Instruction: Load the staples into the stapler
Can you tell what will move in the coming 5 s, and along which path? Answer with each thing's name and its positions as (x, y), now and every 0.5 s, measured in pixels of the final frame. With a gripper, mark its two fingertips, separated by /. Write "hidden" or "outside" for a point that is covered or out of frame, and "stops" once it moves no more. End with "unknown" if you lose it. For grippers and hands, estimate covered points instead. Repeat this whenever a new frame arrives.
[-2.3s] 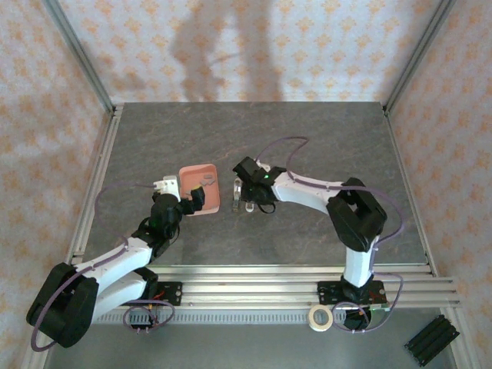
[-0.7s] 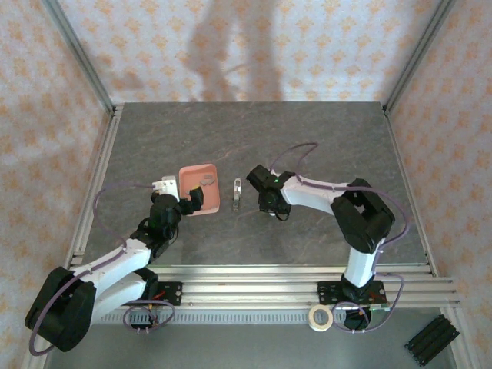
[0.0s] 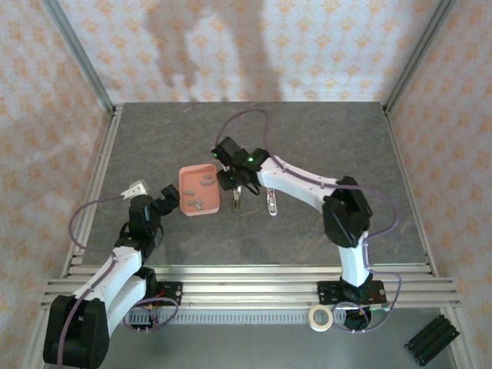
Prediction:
robot's left gripper: (148, 200)/(170, 187) (140, 205)/(158, 188) (140, 207)/(157, 189) (140, 207)/(157, 189) (141, 207)/(158, 189) (142, 209)/(159, 191) (142, 209)/(160, 192) (142, 208)/(160, 191) (141, 206)/(159, 189) (143, 202)/(161, 186) (174, 196)/(195, 188)
robot's right gripper: (225, 181)/(235, 175) (192, 195)/(198, 187) (191, 198)/(196, 191) (190, 195)/(193, 192) (192, 196)/(194, 194) (182, 192)/(189, 183) (184, 197)/(190, 187) (184, 195)/(187, 189) (187, 196)/(188, 192) (195, 191)/(197, 188) (241, 213)/(244, 212)

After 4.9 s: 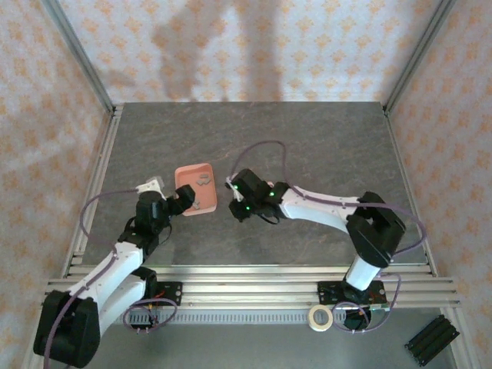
robot's left gripper: (168, 197)/(188, 187) (188, 195)/(211, 190) (188, 190)/(211, 186) (187, 190)/(210, 186) (186, 189)/(209, 185) (185, 189)/(209, 185) (185, 189)/(209, 184) (184, 188)/(208, 184) (181, 189)/(205, 185) (177, 194)/(202, 190) (173, 196)/(198, 192)
robot's right gripper: (234, 208)/(237, 206) (259, 224)/(263, 223) (264, 231)/(268, 230) (262, 232)/(270, 231) (264, 223)/(273, 222) (263, 230)/(270, 229) (264, 230)/(270, 229) (265, 230)/(269, 230) (266, 222)/(269, 222) (252, 210)/(256, 211) (240, 205)/(244, 206)

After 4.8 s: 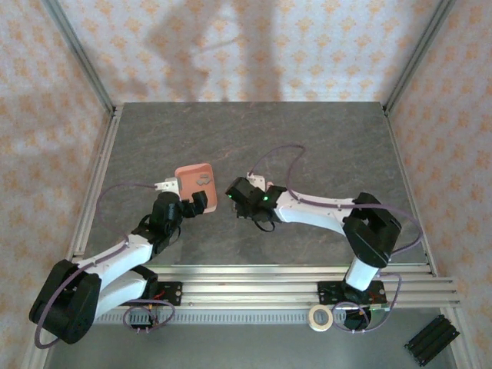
robot's left gripper: (176, 196)/(201, 192) (169, 196)/(194, 192) stops
robot's right gripper: (245, 206)/(249, 207) (235, 203)/(239, 203) (234, 194)/(238, 195) (235, 198)/(238, 198) stops

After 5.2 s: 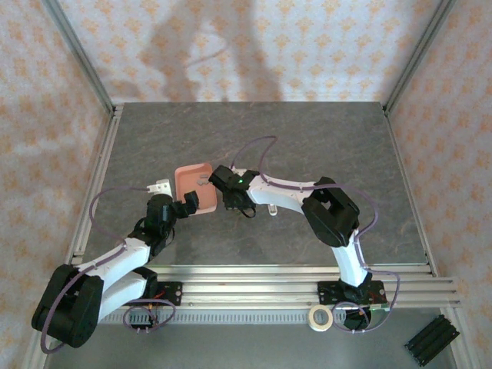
robot's left gripper: (165, 196)/(191, 192) (165, 196)/(191, 191) (165, 195)/(191, 191) (173, 186)/(199, 184) (178, 182)/(203, 181) (185, 170)/(209, 170) (202, 164)/(222, 164) (226, 167)/(242, 168) (238, 174)/(250, 177) (244, 177)/(254, 181) (246, 182)/(255, 188)
robot's right gripper: (235, 202)/(240, 201) (234, 201)/(241, 201) (235, 197)/(242, 198) (241, 204)/(248, 205) (245, 204)/(255, 206) (244, 198)/(255, 199) (249, 198)/(261, 199) (252, 200)/(264, 200) (255, 200)/(267, 200) stops

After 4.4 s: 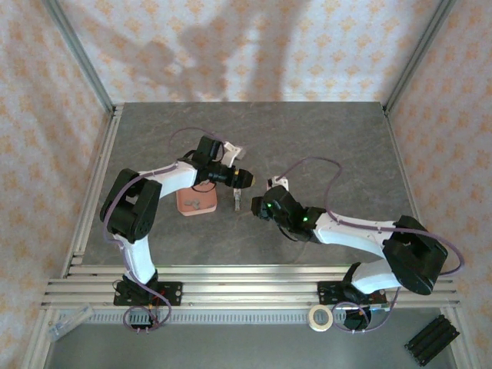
robot's left gripper: (243, 177)/(254, 181) (246, 180)/(255, 185) (244, 191)/(252, 197) (235, 188)/(246, 195) (196, 187)/(214, 192) (183, 190)/(204, 192) stops
robot's right gripper: (256, 201)/(268, 201) (256, 201)/(268, 201) (256, 201)/(268, 201) (253, 202)/(265, 202) (243, 190)/(254, 193) (233, 189)/(243, 192) (235, 200)/(240, 201) (238, 200)/(243, 201) (238, 201)/(247, 202) (237, 202)/(247, 203) (239, 206)/(245, 207)

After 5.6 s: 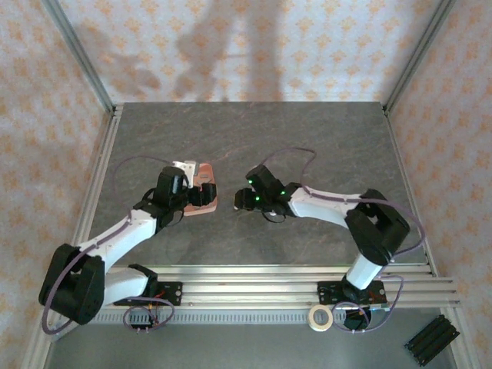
robot's left gripper: (195, 185)/(214, 187) (240, 171)/(255, 175) (271, 181)/(282, 185) (282, 188)/(290, 194) (275, 197)/(284, 205) (258, 191)/(270, 200) (222, 189)/(239, 195) (219, 187)/(237, 193) (220, 189)/(237, 194) (193, 176)/(213, 176) (171, 194)/(189, 187)
robot's right gripper: (238, 201)/(249, 202) (271, 200)/(283, 202) (286, 203)/(298, 206) (287, 204)/(299, 206) (286, 208)/(298, 210) (279, 207)/(292, 210) (270, 199)/(282, 202) (267, 194)/(277, 196) (274, 203)/(276, 204) (274, 193)/(288, 196) (276, 192)/(290, 195)

